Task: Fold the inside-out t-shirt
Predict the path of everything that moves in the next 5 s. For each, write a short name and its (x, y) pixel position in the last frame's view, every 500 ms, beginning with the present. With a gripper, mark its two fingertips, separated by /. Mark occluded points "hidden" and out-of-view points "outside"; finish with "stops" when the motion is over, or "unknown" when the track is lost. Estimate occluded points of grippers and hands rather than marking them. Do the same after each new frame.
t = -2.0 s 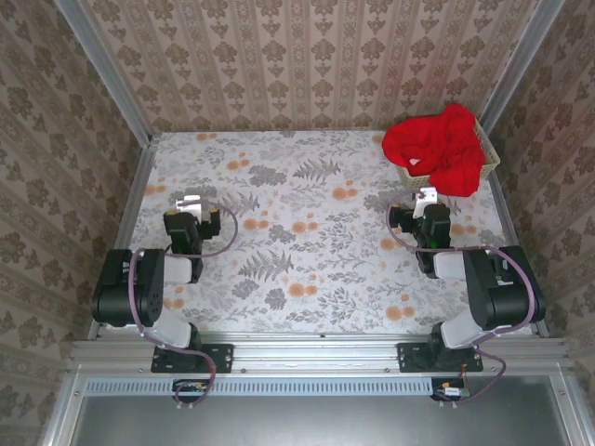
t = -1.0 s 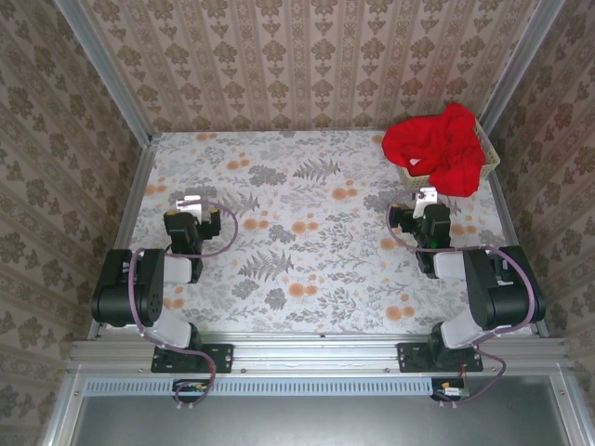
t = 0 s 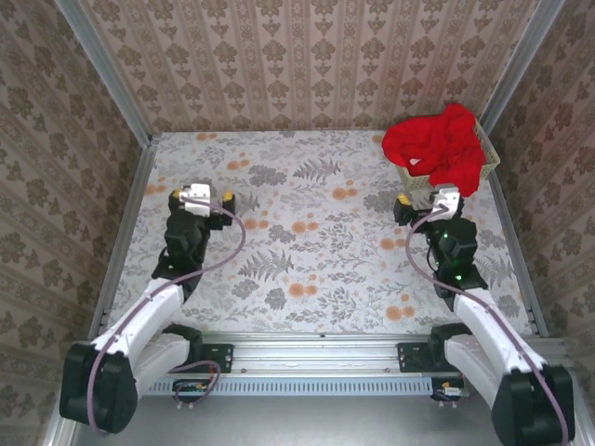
red t-shirt: (437, 149) (437, 149) (437, 149) (437, 149) (436, 148) (433, 148) (425, 150) (412, 149) (359, 160) (305, 220) (284, 248)
pale green plastic basket: (443, 152) (443, 152) (443, 152) (443, 152) (443, 152) (443, 152) (441, 154) (435, 160) stops
robot's left gripper: (188, 190)/(225, 192) (168, 211)/(200, 198) (212, 221)/(245, 217) (221, 218)/(254, 218) (221, 216)/(255, 216) (220, 209)/(254, 209) (219, 215)/(253, 214) (218, 216)/(251, 214) (211, 222)/(245, 220) (223, 234)/(254, 233) (243, 257)/(273, 260)
robot's right gripper: (403, 194)/(439, 191) (427, 189)/(458, 204) (410, 146)/(441, 159) (436, 149)/(464, 160) (435, 159)/(454, 164) (446, 151)/(447, 152) (435, 142)/(436, 143) (425, 133)/(426, 133) (379, 119)/(380, 119) (311, 196)/(334, 194) (324, 246)/(347, 244)

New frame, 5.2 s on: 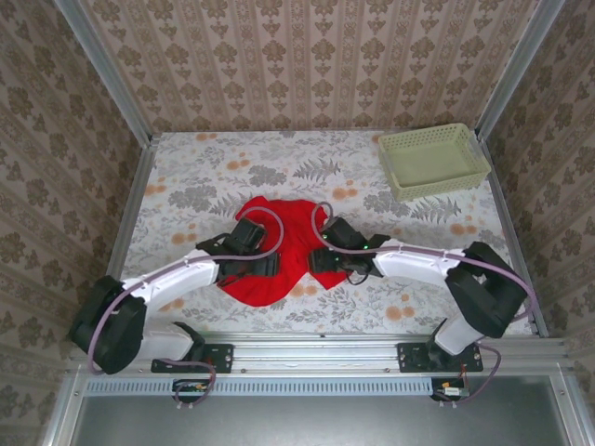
red t-shirt: (284, 248) (284, 248) (288, 235) (297, 237) (298, 243) (298, 243) (290, 219) (302, 211) (315, 249) (313, 252) (314, 246)
robot's left gripper: (245, 262)/(272, 264) (255, 262)/(264, 263) (228, 223)/(228, 222) (205, 215)/(205, 214) (222, 251)/(222, 251) (217, 249)/(218, 249) (185, 184)/(185, 184) (216, 227)/(216, 227) (235, 248)/(260, 247) (290, 215)/(316, 219) (315, 224)/(324, 226)
robot's right gripper: (314, 262)/(334, 259) (323, 261)/(323, 261) (369, 219)/(370, 219) (395, 217)/(396, 217) (381, 236)/(401, 241) (384, 261)/(397, 264) (428, 165)/(429, 165) (415, 190)/(416, 190) (415, 253)/(416, 253) stops

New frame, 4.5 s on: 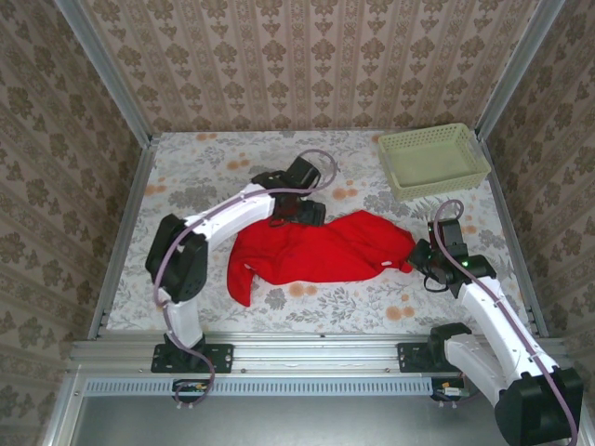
red t-shirt: (313, 252) (314, 246) (319, 227) (324, 201) (313, 240) (311, 239) (309, 239) (303, 233) (293, 224) (291, 243) (290, 247)
robot's left gripper: (290, 215)/(317, 219) (315, 224)/(324, 226) (305, 173)/(305, 173) (224, 205)/(224, 205) (222, 234)/(222, 234) (219, 234)/(220, 234) (221, 234)/(221, 234) (220, 234)/(221, 234) (175, 194)/(175, 194) (192, 229)/(192, 229) (191, 229)/(191, 229)
robot's right gripper: (416, 256)/(417, 257) (416, 252)/(416, 253) (444, 191)/(445, 191) (391, 187)/(392, 187) (318, 216)/(337, 214) (382, 252)/(395, 256) (369, 234)/(380, 237) (374, 238)/(375, 238) (424, 195)/(425, 195) (375, 252)/(388, 253) (389, 253)/(397, 256)

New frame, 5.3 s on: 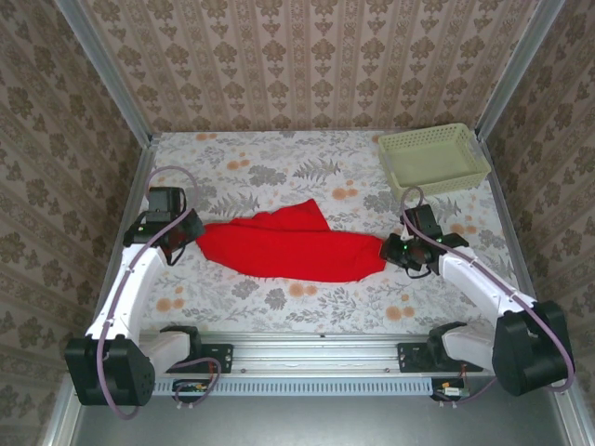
red t-shirt: (290, 247) (290, 246) (290, 246) (279, 245) (278, 244) (278, 244) (279, 241) (279, 238) (282, 234) (308, 229) (332, 225)
robot's left gripper: (191, 228)/(192, 228) (192, 229)/(193, 229) (192, 229)/(192, 229) (180, 209)/(180, 209) (186, 215)/(186, 215) (187, 214)/(187, 214) (180, 210)/(180, 209) (153, 186)/(153, 186) (174, 181)/(174, 181) (145, 154)/(146, 154) (141, 166)/(141, 166)
robot's right gripper: (383, 253)/(388, 255) (376, 239)/(383, 241) (382, 238)/(383, 238) (410, 213)/(412, 213) (365, 247)/(371, 248) (363, 242)/(369, 242) (380, 234)/(381, 234) (395, 236)/(396, 236) (397, 225)/(398, 225) (466, 150)/(467, 150) (525, 128)/(526, 128)

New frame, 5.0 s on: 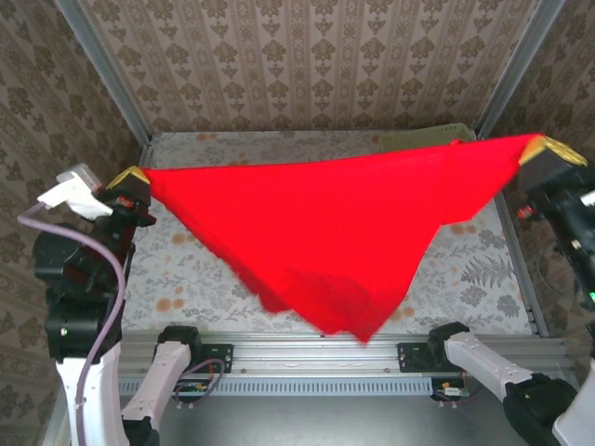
red t-shirt: (333, 225) (317, 228) (301, 232) (292, 234) (293, 234) (304, 237) stops
robot's left gripper: (136, 168)/(136, 167) (198, 187)/(198, 186) (181, 176)/(201, 164) (181, 182)/(207, 168) (216, 186)/(221, 183) (274, 173)/(281, 174) (246, 209)/(261, 206) (273, 230)/(290, 231) (272, 217)/(279, 217) (265, 209)/(270, 209) (269, 212)/(269, 212)
robot's right gripper: (535, 136)/(536, 136) (387, 137)/(388, 137) (363, 117)/(385, 120) (345, 183)/(371, 183) (343, 226)/(366, 227) (352, 230)/(374, 234) (357, 232)/(380, 237) stops

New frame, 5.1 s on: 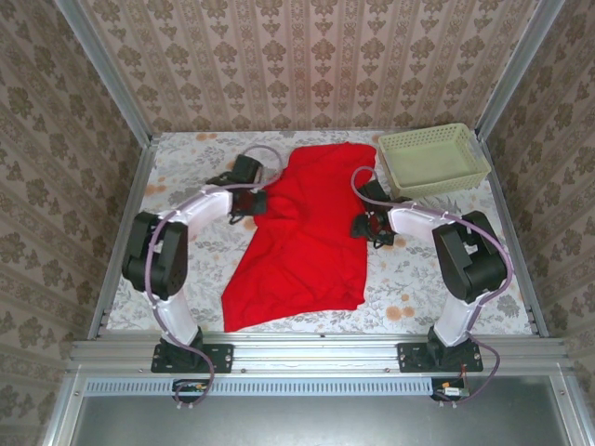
red t-shirt: (308, 236) (298, 231) (297, 231) (297, 231) (293, 229) (294, 229) (294, 229) (294, 229) (297, 222) stops
robot's left gripper: (256, 207)/(257, 207) (191, 157)/(196, 155) (196, 174)/(222, 167) (221, 187)/(230, 184) (195, 179)/(198, 178) (192, 203)/(213, 194) (209, 265)/(231, 256) (218, 258)/(245, 250) (275, 255)/(302, 272) (282, 247)/(300, 255) (291, 237)/(291, 238)
robot's right gripper: (357, 234)/(379, 238) (367, 235)/(378, 238) (350, 235)/(366, 237) (342, 245)/(357, 246) (344, 243)/(359, 245) (330, 256)/(351, 251) (308, 299)/(322, 289) (314, 279)/(314, 279) (318, 252)/(319, 252) (315, 254)/(316, 253) (309, 273)/(326, 265)

